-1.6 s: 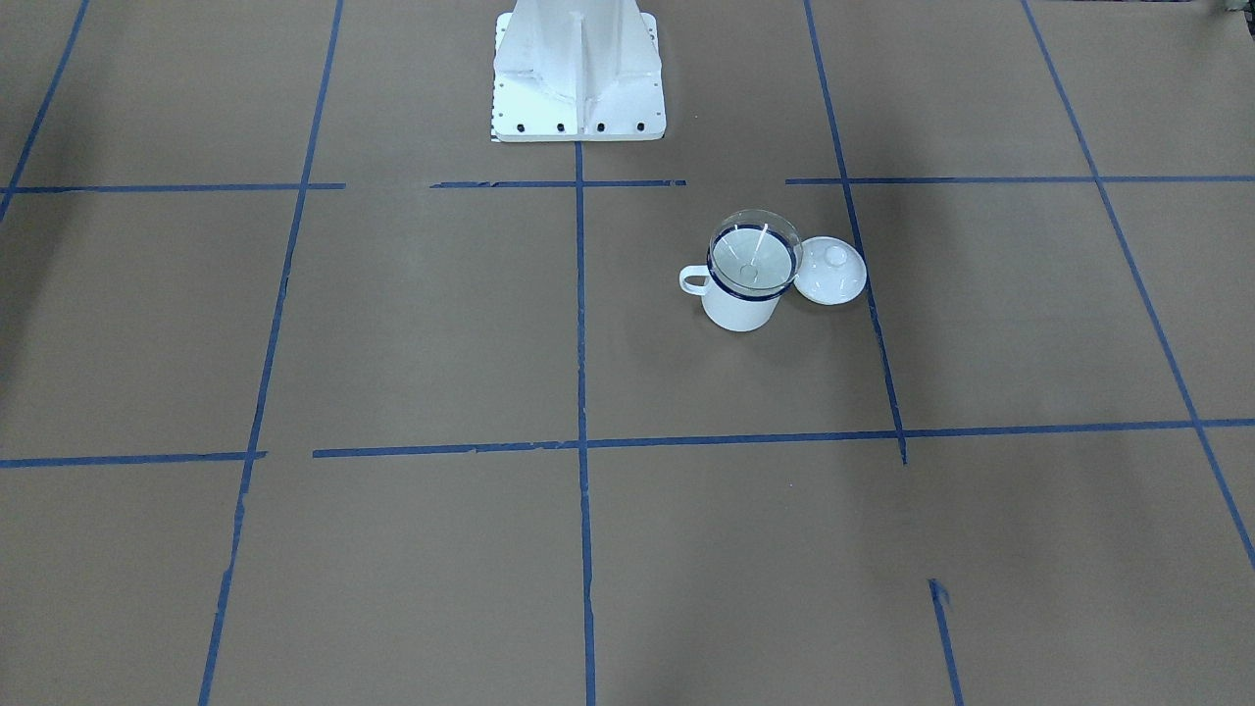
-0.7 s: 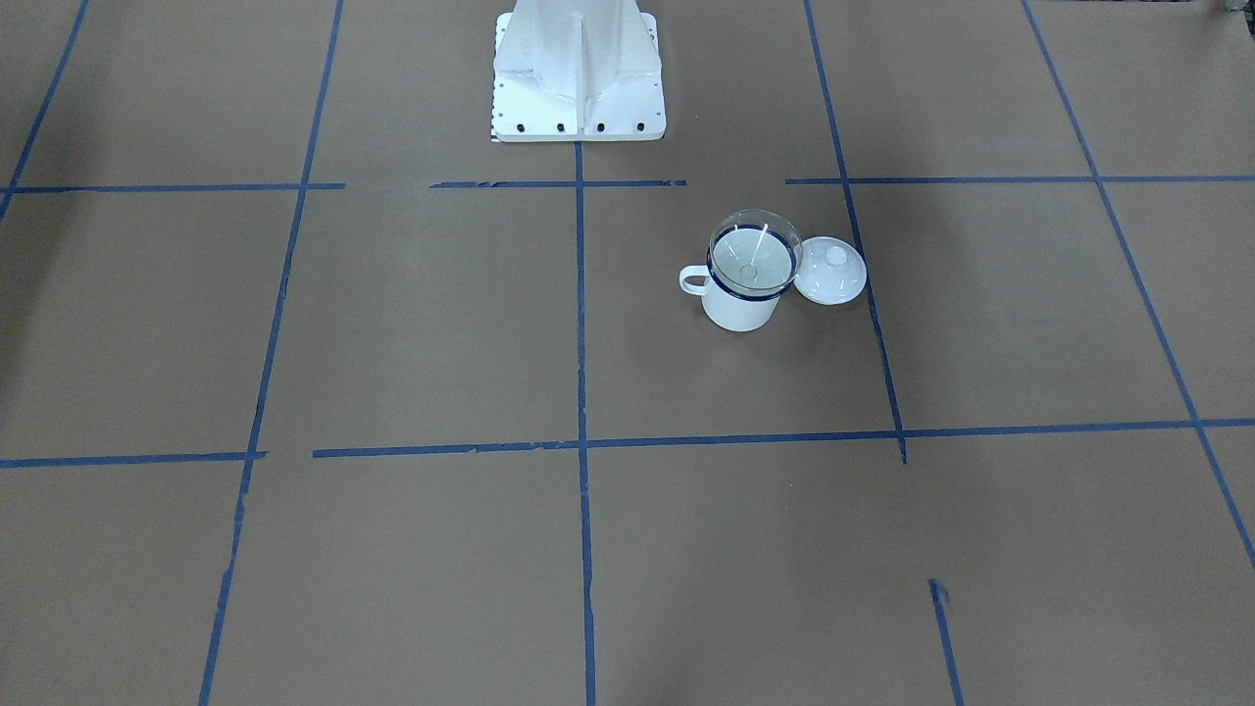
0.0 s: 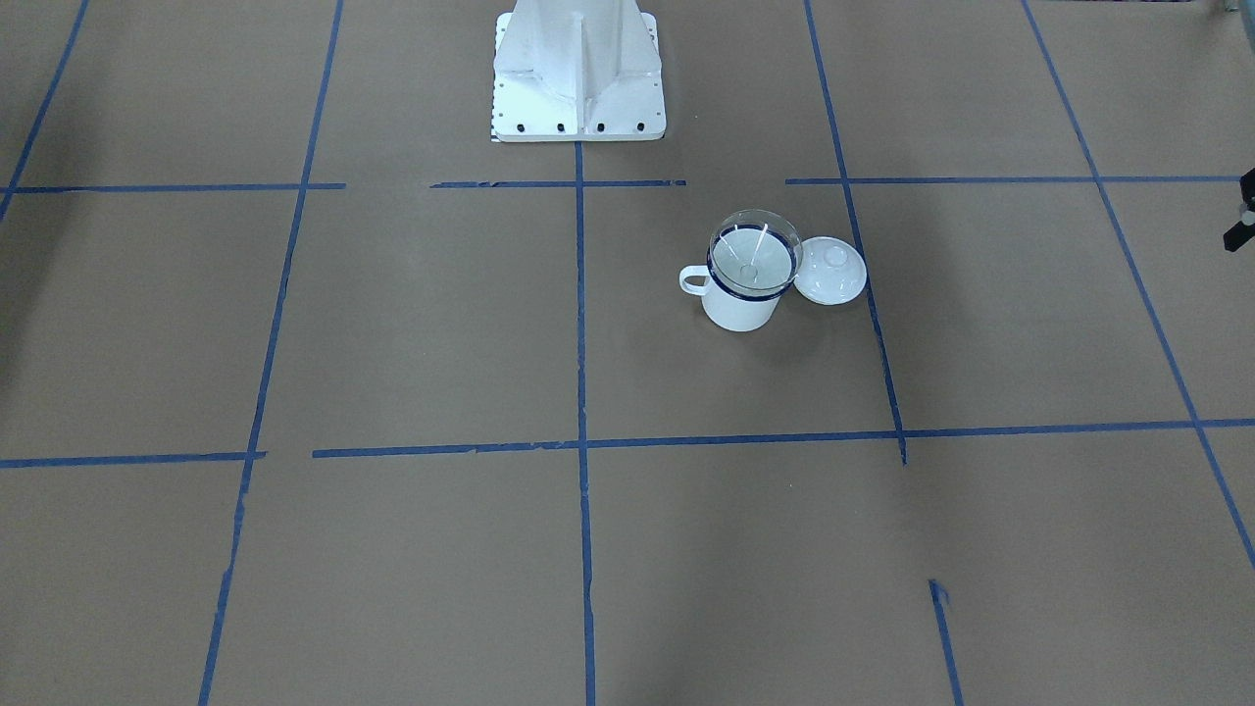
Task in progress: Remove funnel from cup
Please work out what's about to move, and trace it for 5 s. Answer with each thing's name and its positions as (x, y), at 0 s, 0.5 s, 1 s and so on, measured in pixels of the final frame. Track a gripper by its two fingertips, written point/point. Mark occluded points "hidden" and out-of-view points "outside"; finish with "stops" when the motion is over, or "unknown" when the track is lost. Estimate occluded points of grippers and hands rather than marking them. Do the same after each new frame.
clear plastic funnel: (755, 253) (755, 253) (755, 253) (755, 254) (754, 255) (756, 252) (776, 221) (796, 298) (816, 418) (820, 473) (824, 528)
robot's left gripper: outside/(1178, 267) (1070, 308)/(983, 268) (866, 271)/(791, 253) (775, 254)/(704, 253) (738, 259)/(680, 261) (713, 257)/(704, 257) (725, 223)/(721, 223) (756, 259)/(752, 259) (793, 425)/(791, 426) (840, 546)/(839, 548) (831, 555)/(830, 560)

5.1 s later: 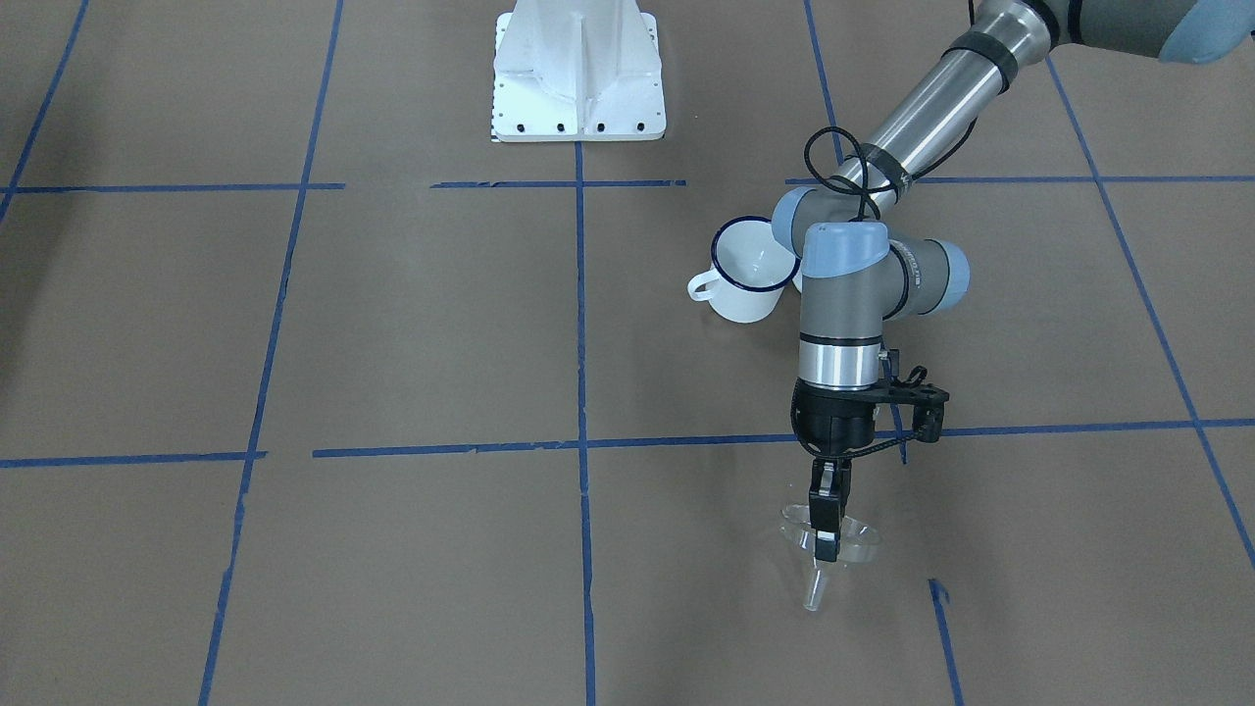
robot's left gripper: (830, 551)/(826, 562) (829, 510)/(799, 530) (877, 361)/(809, 363) (996, 267)/(911, 256) (943, 267)/(869, 258) (889, 270)/(823, 256) (872, 267)/(813, 252) (862, 269)/(820, 259) stops

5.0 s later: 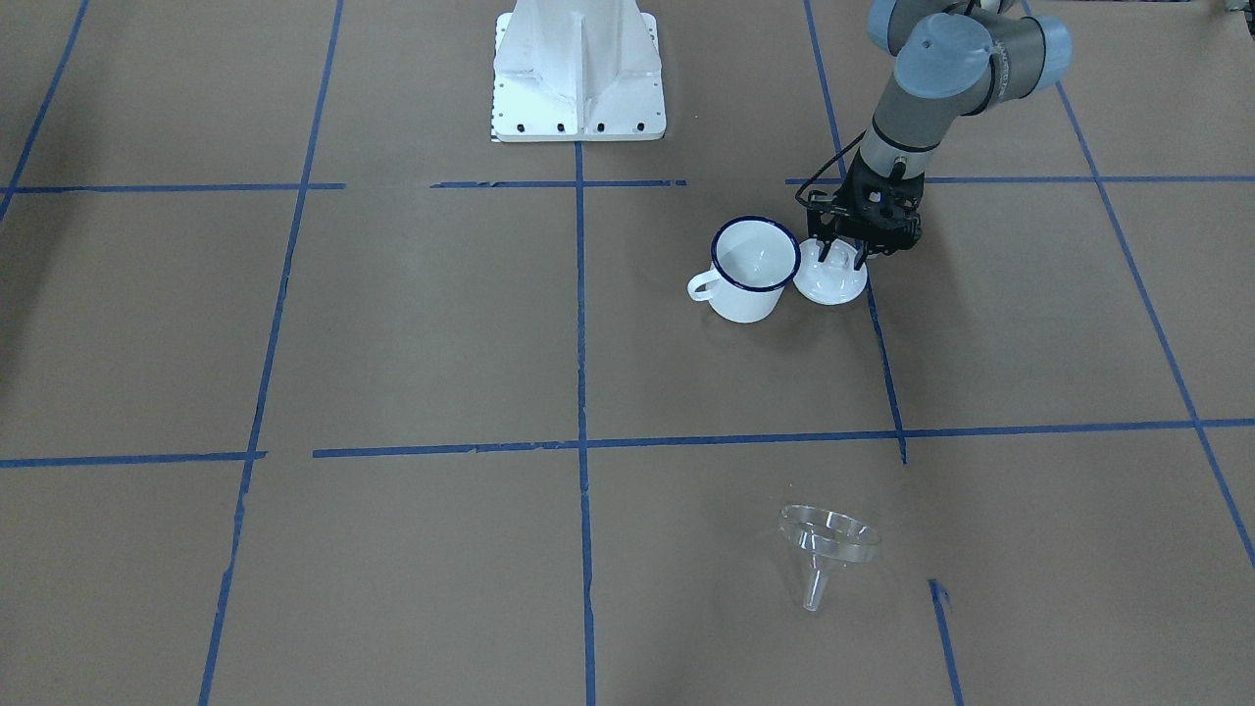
white round lid: (829, 271) (831, 271) (867, 249) (873, 234) (833, 229) (777, 238) (754, 246) stops
robot's left gripper: (856, 269)/(824, 261) (853, 268)/(823, 260) (871, 245)/(846, 239) (903, 221)/(875, 215) (801, 215)/(772, 211) (774, 225)/(746, 223) (777, 238)/(749, 237) (775, 245)/(748, 243) (772, 240)/(745, 238) stops

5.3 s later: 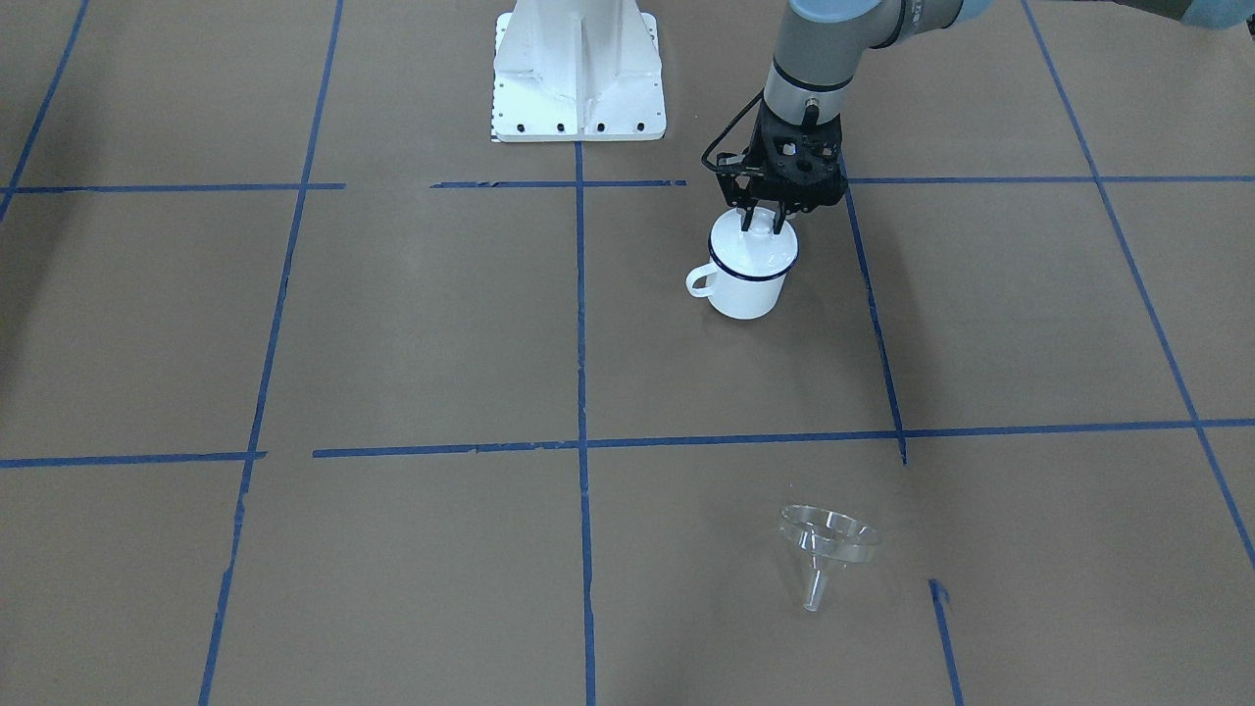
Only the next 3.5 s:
robot's left gripper: (775, 233)/(748, 231) (775, 233)/(747, 231) (816, 232)/(745, 221) (1011, 259)/(929, 232) outside/(1206, 235) outside outside outside

